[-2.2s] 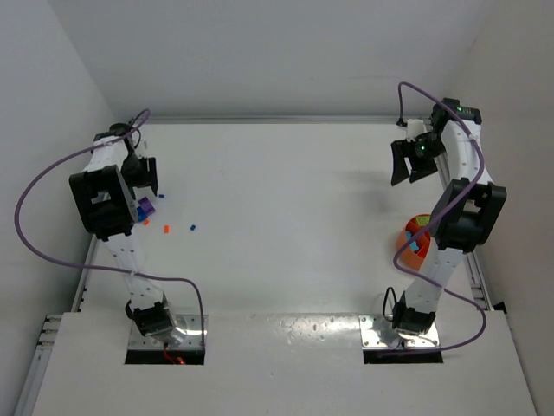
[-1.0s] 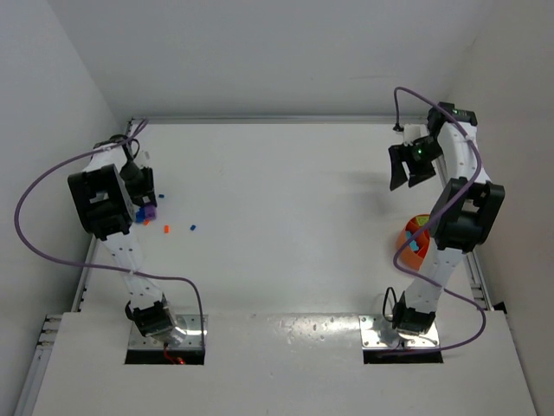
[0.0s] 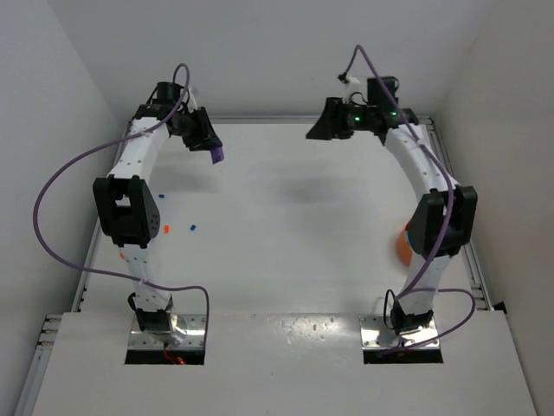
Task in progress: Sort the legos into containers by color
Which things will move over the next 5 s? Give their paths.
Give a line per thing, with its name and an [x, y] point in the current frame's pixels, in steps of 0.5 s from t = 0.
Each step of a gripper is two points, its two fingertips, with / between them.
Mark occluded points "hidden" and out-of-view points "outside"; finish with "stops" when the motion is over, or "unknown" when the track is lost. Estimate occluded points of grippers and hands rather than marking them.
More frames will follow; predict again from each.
purple lego brick: [216, 154] [221, 154] [221, 159] [221, 158] [221, 156] [230, 154] [276, 152] [321, 149] [401, 180] [465, 217] hidden
robot's left gripper: [212, 147]/[219, 143] [214, 150]/[220, 144] [214, 157]/[220, 149] [216, 153]/[221, 146] [216, 152]/[221, 144] [217, 154]/[222, 146] [215, 159]/[224, 145] [204, 148]/[220, 132] [235, 125]/[254, 130] [245, 135]/[263, 144] [247, 143]/[265, 147]
robot's right gripper: [308, 136]/[319, 135] [236, 147]/[247, 148] [219, 148]/[232, 149] [221, 153]/[236, 155] [219, 157]/[229, 158] [221, 161]/[227, 162] [230, 165]/[234, 165] [316, 158]/[320, 155] [408, 191]/[414, 190] [462, 219]/[470, 218] [458, 247]/[464, 248]

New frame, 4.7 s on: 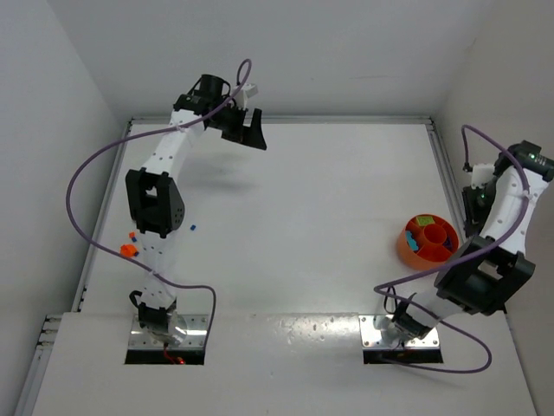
robot's left gripper: [246, 141]/[264, 147] [248, 143]/[266, 147] [248, 146]/[267, 150] [250, 147]/[269, 151] [251, 147]/[270, 152] [253, 149]/[272, 154] [240, 147]/[261, 152] [163, 144]/[187, 145] [120, 200]/[140, 204] [127, 213]/[140, 215] [128, 208]/[148, 211]
robot's right gripper: [470, 236]/[477, 235] [448, 250]/[455, 250] [448, 245]/[454, 245] [445, 243]/[451, 244] [445, 240]/[451, 240] [442, 239]/[454, 239] [435, 203]/[448, 203] [372, 168]/[381, 165] [298, 184]/[304, 178] [285, 187]/[291, 182] [287, 191]/[293, 186]

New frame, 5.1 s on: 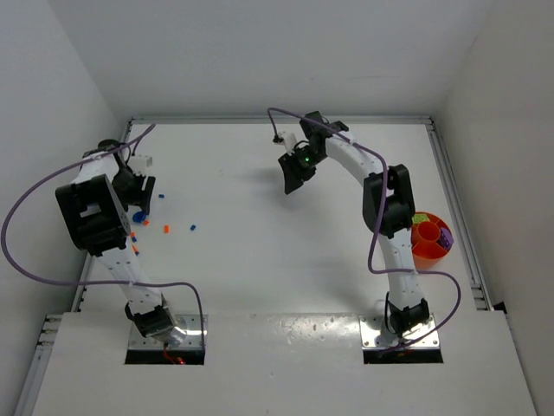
rounded blue lego piece: [139, 216] [139, 216] [139, 216] [139, 216] [151, 211] [205, 184] [234, 176] [243, 182] [246, 184] [245, 187] [244, 195]
robot's left gripper: [128, 210]/[148, 213] [130, 212]/[147, 214] [133, 216]/[148, 217] [136, 218]/[147, 219] [146, 210]/[156, 212] [202, 182]/[210, 186] [230, 175]/[238, 180] [239, 180]/[246, 186] [241, 183]/[248, 188] [239, 185]/[247, 192] [233, 178]/[252, 193]
robot's right gripper: [288, 192]/[293, 186] [288, 192]/[294, 187] [289, 193]/[295, 188] [289, 194]/[295, 188] [282, 191]/[287, 188] [259, 163]/[263, 167] [253, 157]/[257, 168] [246, 169]/[251, 178] [246, 179]/[250, 186] [244, 184]/[245, 185] [248, 191]/[249, 192]

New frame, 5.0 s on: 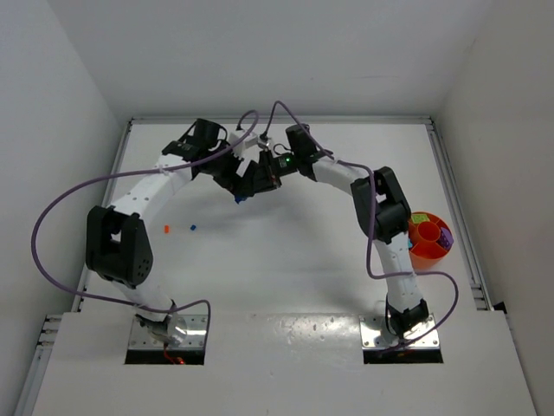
rounded blue lego piece: [241, 197] [314, 163] [381, 174] [413, 200] [415, 217] hidden [416, 249] [424, 252] stops
robot's left gripper: [234, 178]/[252, 193] [205, 159]/[231, 172] [221, 159]/[243, 170] [229, 168]/[247, 178] [232, 171]/[249, 180] [234, 173]/[250, 182] [235, 176]/[250, 184] [236, 177]/[251, 185] [234, 181]/[250, 188] [232, 184]/[247, 191] [231, 186]/[246, 193]
robot's right gripper: [247, 190]/[248, 191] [311, 163]/[313, 163] [385, 171]/[387, 170] [418, 202]/[419, 199] [422, 219]/[423, 216] [419, 245]/[420, 242] [424, 255]/[425, 252] [427, 256]/[427, 253] [431, 248]/[432, 245] [430, 248]/[431, 245] [428, 253]/[428, 250]

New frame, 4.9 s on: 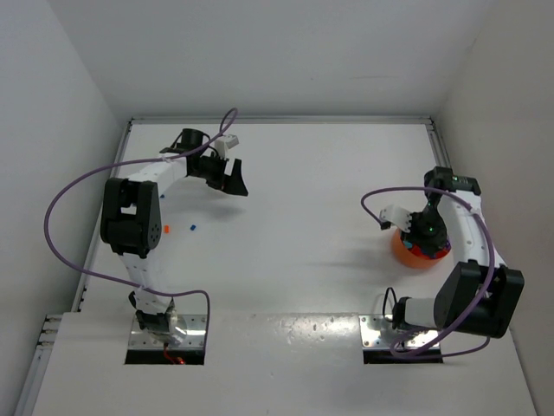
purple lego brick: [445, 240] [444, 242] [438, 249] [434, 252] [434, 253] hidden hidden hidden hidden hidden hidden
rounded blue lego piece: [427, 251] [419, 249] [409, 244] hidden [412, 250] stops
robot's left gripper: [231, 186]/[246, 193] [231, 186]/[246, 193] [231, 186]/[246, 193] [231, 187]/[246, 193] [230, 186]/[246, 193] [205, 183]/[223, 190] [171, 200]/[193, 209] [170, 210]/[194, 220] [185, 216]/[195, 221] [189, 220]/[200, 226] [188, 227]/[198, 232]
robot's right gripper: [428, 253]/[429, 250] [420, 251]/[420, 247] [409, 243]/[410, 241] [404, 234]/[406, 232] [402, 232]/[407, 227] [386, 190]/[392, 185] [333, 175]/[347, 163] [338, 172]/[356, 162] stops

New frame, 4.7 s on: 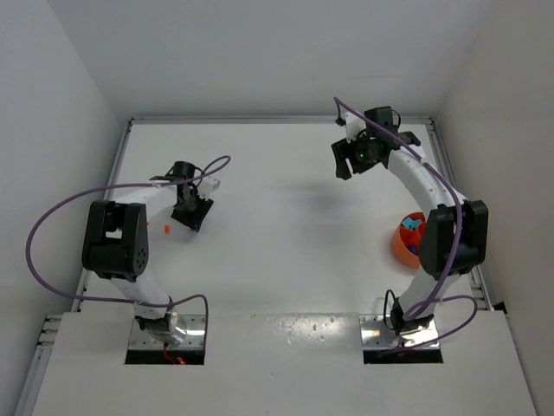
tiny blue lego brick: [193, 227] hidden hidden hidden hidden hidden [238, 206] [240, 207] [243, 207] [244, 208] hidden
robot's left gripper: [188, 224]/[198, 229] [189, 226]/[198, 231] [192, 226]/[198, 230] [196, 225]/[198, 226] [211, 219]/[213, 219] [234, 200]/[235, 199] [237, 202]/[237, 201] [239, 203]/[239, 201] [242, 205]/[242, 204] stops
robot's right gripper: [338, 174]/[354, 166] [338, 174]/[354, 166] [338, 174]/[354, 166] [333, 179]/[346, 172] [318, 190]/[328, 183] [277, 201]/[283, 189] [253, 203]/[258, 190] [247, 210]/[249, 196] [245, 212]/[246, 200] [243, 213]/[245, 202] [244, 211]/[245, 206]

